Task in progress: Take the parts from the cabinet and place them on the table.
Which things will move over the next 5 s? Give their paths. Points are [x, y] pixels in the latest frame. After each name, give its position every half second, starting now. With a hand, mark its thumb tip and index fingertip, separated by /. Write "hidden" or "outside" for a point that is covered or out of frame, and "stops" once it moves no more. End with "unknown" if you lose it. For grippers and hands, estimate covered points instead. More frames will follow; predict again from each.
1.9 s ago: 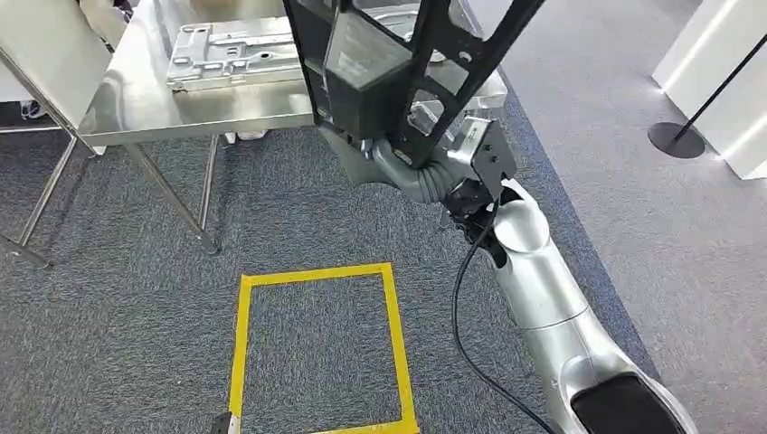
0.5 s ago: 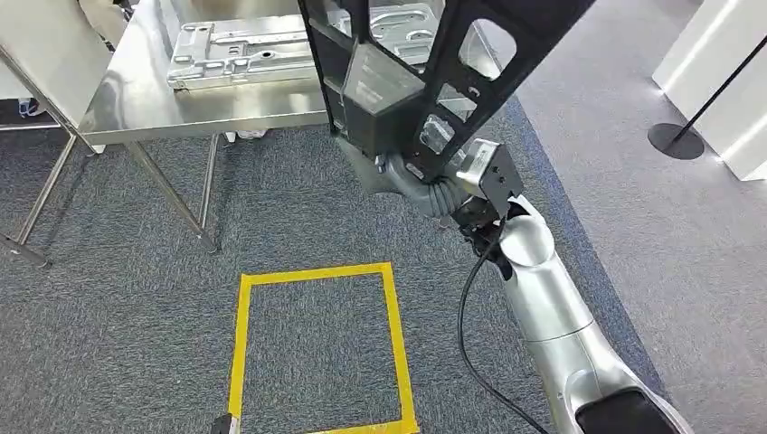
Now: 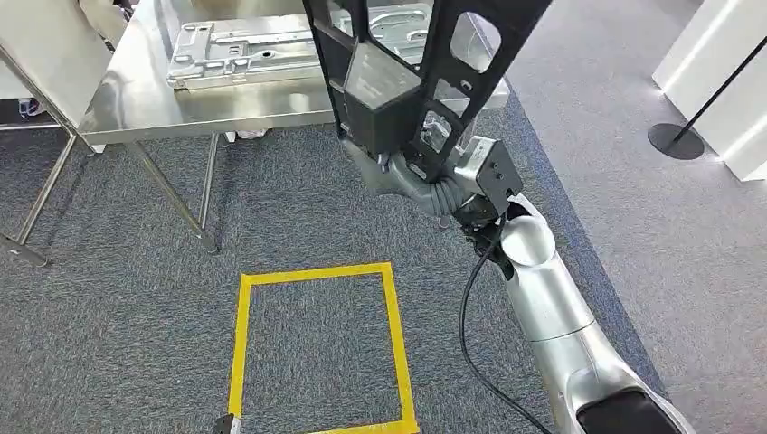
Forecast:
black plastic panel: [407, 53] [410, 54] [411, 55] [412, 55] [407, 56] [382, 60] [365, 64] [362, 67] [358, 69] [340, 77] [316, 84]
right robot hand: [382, 152]/[433, 120] [386, 152]/[435, 120] [387, 152]/[436, 120] [388, 154]/[437, 120] [386, 156]/[434, 123] [371, 157]/[413, 125] [361, 160]/[401, 127] [360, 164]/[400, 131] [361, 165]/[399, 133] [365, 169]/[399, 142] [367, 176]/[397, 153]

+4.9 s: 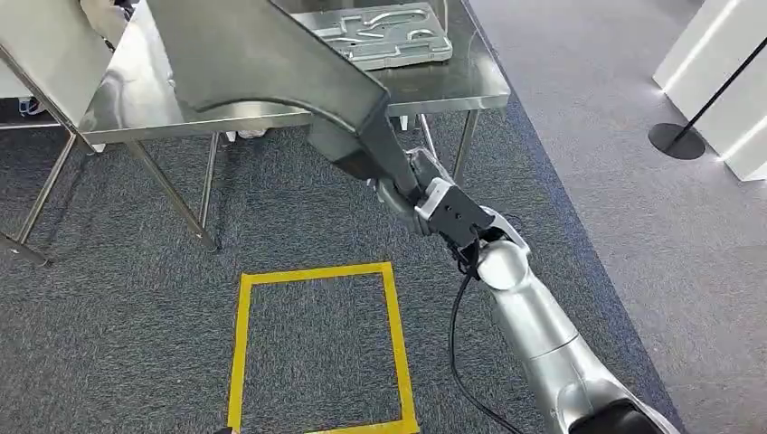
black plastic panel: [319, 86] [303, 75] [317, 64] [368, 57] [392, 58] [393, 62] [385, 66] stops
right robot hand: [369, 176]/[399, 155] [358, 173]/[389, 149] [362, 166]/[393, 141] [385, 155]/[416, 133] [392, 155]/[422, 132] [395, 158]/[424, 135] stops

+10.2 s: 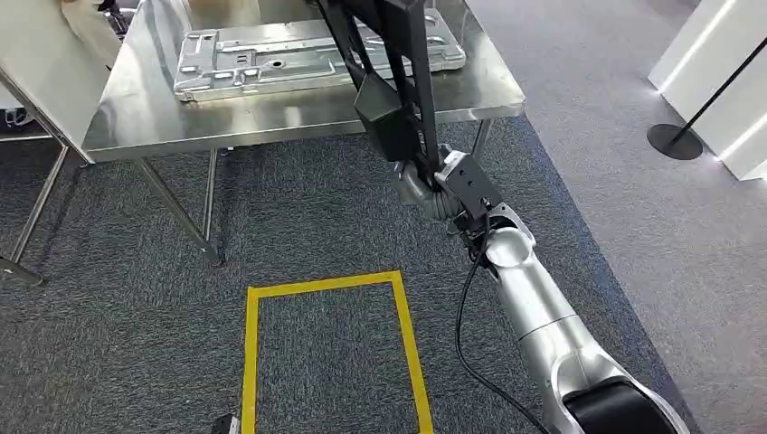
black plastic panel: [393, 64] [393, 64] [393, 64] [392, 64] [392, 65] [392, 65] [392, 65] [407, 58] [417, 55] [434, 54] [468, 67]
right robot hand: [397, 163]/[428, 139] [397, 163]/[428, 139] [397, 163]/[428, 139] [397, 164]/[428, 140] [397, 164]/[428, 140] [397, 164]/[428, 140] [397, 164]/[428, 140] [412, 156]/[443, 133] [421, 153]/[452, 131] [431, 149]/[464, 128] [455, 157]/[488, 137]

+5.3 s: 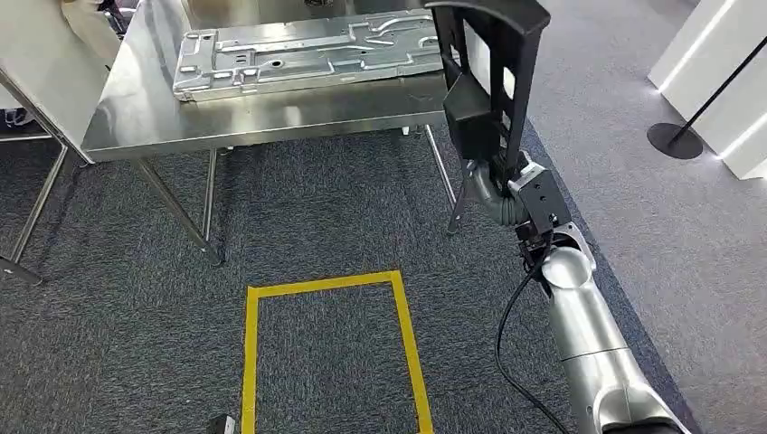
black plastic panel: [489, 76] [433, 82] [377, 89] [332, 94] [298, 115] [264, 135] [255, 137] [253, 141] [254, 145] [257, 146] [261, 146]
right robot hand: [470, 162]/[503, 143] [457, 140]/[471, 114] [444, 119]/[438, 85] [420, 101]/[400, 62] [387, 112]/[365, 74] [367, 123]/[350, 88] [363, 124]/[347, 91] [365, 128]/[349, 98] [367, 132]/[352, 103] stops

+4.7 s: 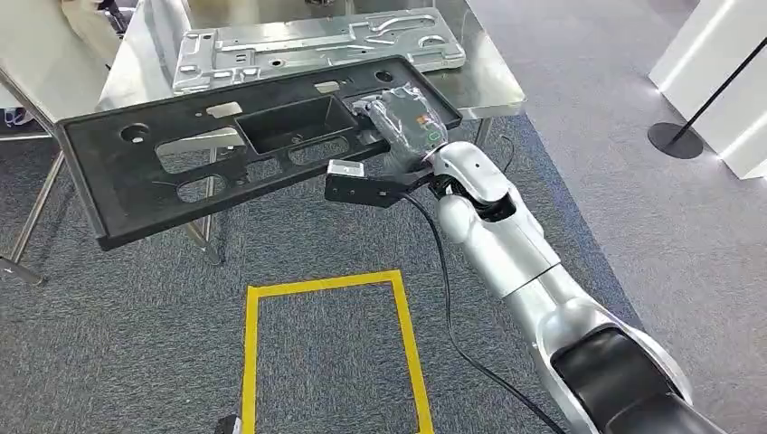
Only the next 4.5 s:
black plastic panel: [258, 146] [248, 145] [236, 139] [255, 130] [271, 128] [272, 122] stops
right robot hand: [369, 133]/[354, 104] [362, 132]/[346, 104] [356, 126]/[339, 97] [372, 123]/[354, 93] [378, 125]/[362, 94] [381, 120]/[364, 90] stops

